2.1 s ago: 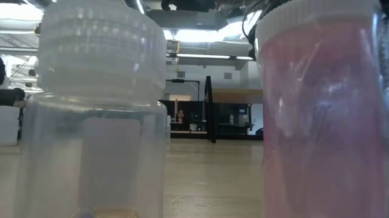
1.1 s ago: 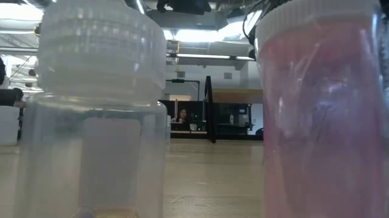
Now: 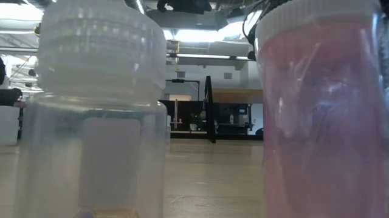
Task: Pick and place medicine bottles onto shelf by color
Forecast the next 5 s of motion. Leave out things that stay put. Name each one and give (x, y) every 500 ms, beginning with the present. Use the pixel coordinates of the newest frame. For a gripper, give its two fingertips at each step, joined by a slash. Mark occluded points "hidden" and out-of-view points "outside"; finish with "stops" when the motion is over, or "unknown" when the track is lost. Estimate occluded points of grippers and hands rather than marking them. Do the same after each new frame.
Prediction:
right gripper: (268, 87)/(273, 85) (268, 88)/(273, 86) (267, 91)/(272, 89) (266, 92)/(270, 90) (266, 91)/(270, 90) (264, 91)/(269, 89) (261, 90)/(267, 88) (260, 89)/(265, 88) (263, 87)/(269, 85) (270, 75)/(277, 74) outside

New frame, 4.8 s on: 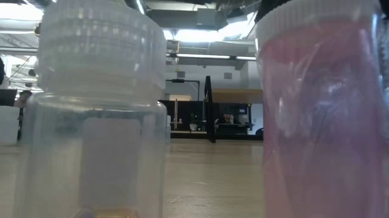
left gripper: outside outside outside outside outside outside (28, 20)/(43, 13) (31, 44)/(47, 36) (38, 51)/(52, 44) (44, 49)/(56, 42) (44, 48)/(57, 42)

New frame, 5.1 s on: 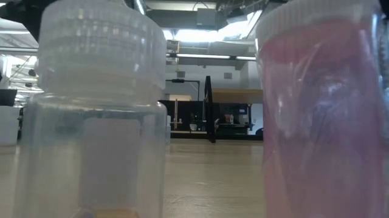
left gripper: (44, 48)/(57, 42) (43, 50)/(56, 43) (42, 62)/(54, 56) (40, 94)/(50, 88) (33, 107)/(44, 103) (30, 114)/(40, 110) (27, 121)/(37, 118) (26, 126)/(34, 123) (32, 119)/(38, 116) (53, 97)/(58, 95) (97, 64)/(102, 63)

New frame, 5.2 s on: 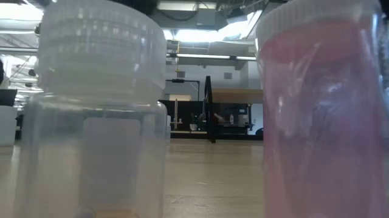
green medicine bottle with white cap: hidden (179, 67) (176, 114) (179, 128) (182, 131) stops
left gripper: (121, 48)/(126, 47) (178, 62)/(172, 65) (176, 111)/(171, 111) (180, 126)/(175, 124) (182, 127)/(177, 126) (179, 125)/(176, 123) (174, 121)/(173, 118) (172, 88)/(176, 85) (156, 40)/(161, 40) (133, 57)/(138, 57) (119, 71)/(124, 70)

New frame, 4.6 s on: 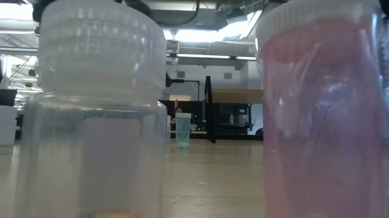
green medicine bottle with white cap: (183, 131) (183, 131) (183, 131) (183, 131) (183, 131) (183, 131) (183, 131) (183, 131) (183, 131) (183, 131) (185, 119)
left gripper: (128, 64)/(133, 64) (117, 72)/(122, 72) (108, 79)/(114, 79) (108, 79)/(114, 79) (108, 75)/(114, 75) (108, 70)/(114, 69) (108, 65)/(114, 64) stops
right gripper: outside outside outside outside outside outside (187, 85)/(190, 82) (187, 102)/(184, 103) (186, 111)/(179, 114) (185, 121)/(180, 121) (187, 115)/(183, 113)

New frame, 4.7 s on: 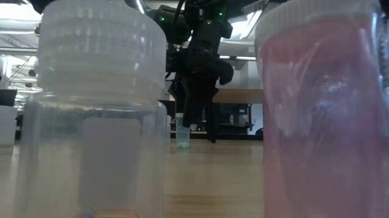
green medicine bottle with white cap: (183, 131) (187, 110) (190, 90) (209, 57) (234, 52) (245, 62) (245, 75) (244, 80) stops
left gripper: (108, 64)/(114, 63) (108, 64)/(114, 63) (108, 64)/(114, 63) (121, 51)/(127, 48) (153, 24)/(161, 16) (171, 32)/(180, 26) (178, 43)/(186, 39) stops
right gripper: (186, 127)/(181, 125) (187, 106)/(184, 104) (189, 85)/(187, 84) (208, 54)/(207, 54) (232, 50)/(234, 50) (242, 61)/(247, 60) (242, 74)/(248, 74) (240, 80)/(247, 78) (239, 83)/(246, 81) (239, 85)/(245, 84) (241, 88)/(246, 87)

